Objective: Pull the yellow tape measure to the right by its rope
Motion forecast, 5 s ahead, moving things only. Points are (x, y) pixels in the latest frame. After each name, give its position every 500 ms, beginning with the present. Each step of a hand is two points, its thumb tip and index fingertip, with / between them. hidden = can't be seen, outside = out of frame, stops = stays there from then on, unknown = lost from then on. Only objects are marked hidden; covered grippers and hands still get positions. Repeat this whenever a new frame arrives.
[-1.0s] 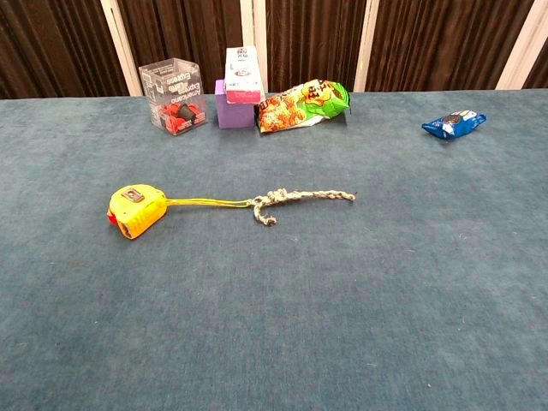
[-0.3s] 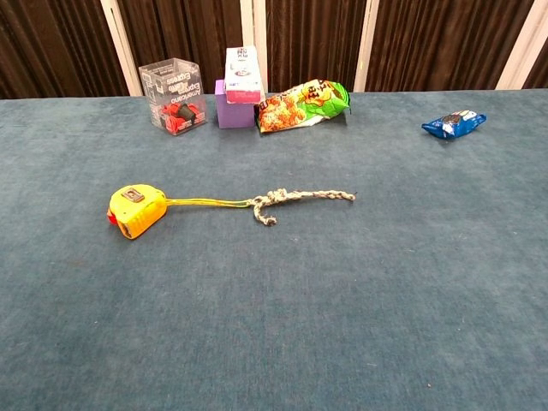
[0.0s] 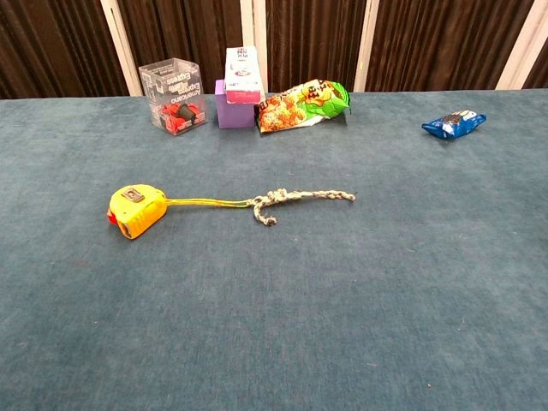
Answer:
yellow tape measure: (137, 210) (137, 210) (137, 210) (137, 210) (137, 210) (137, 210) (137, 210) (147, 209) (212, 209) (339, 204) (487, 192)
knotted beige rope: (295, 198) (295, 198) (295, 198) (295, 198) (295, 198) (295, 198) (295, 196) (308, 185) (375, 163) (497, 128) hidden
five-fingered robot hand: outside (462, 134)/(447, 90) (379, 167)/(376, 148) (355, 192)/(353, 179) (342, 200)/(340, 192) (340, 200)/(340, 193) (339, 195)/(341, 190) (360, 177)/(361, 171) (433, 143)/(432, 137) outside outside

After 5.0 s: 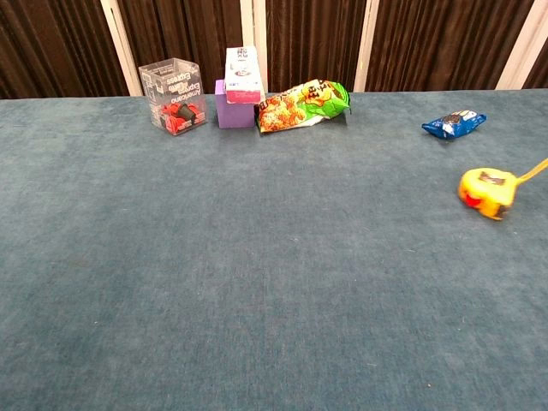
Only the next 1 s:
yellow tape measure: (487, 192) (540, 190) (540, 190)

